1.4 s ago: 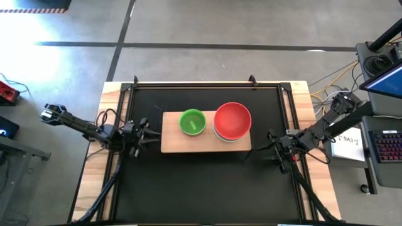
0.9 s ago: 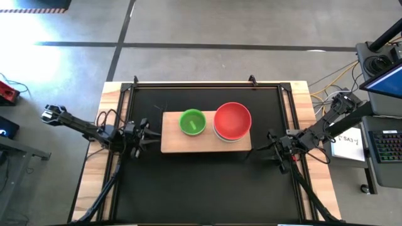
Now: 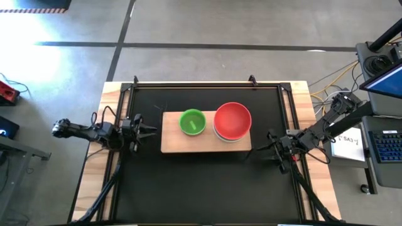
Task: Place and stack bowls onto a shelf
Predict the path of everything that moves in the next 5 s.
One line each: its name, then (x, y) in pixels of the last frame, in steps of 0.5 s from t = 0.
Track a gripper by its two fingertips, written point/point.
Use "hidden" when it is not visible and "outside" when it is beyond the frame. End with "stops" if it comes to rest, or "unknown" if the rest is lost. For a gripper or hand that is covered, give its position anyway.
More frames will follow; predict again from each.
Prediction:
left gripper: (158, 129)/(156, 134) (158, 119)/(158, 124) (155, 110)/(156, 114) stops

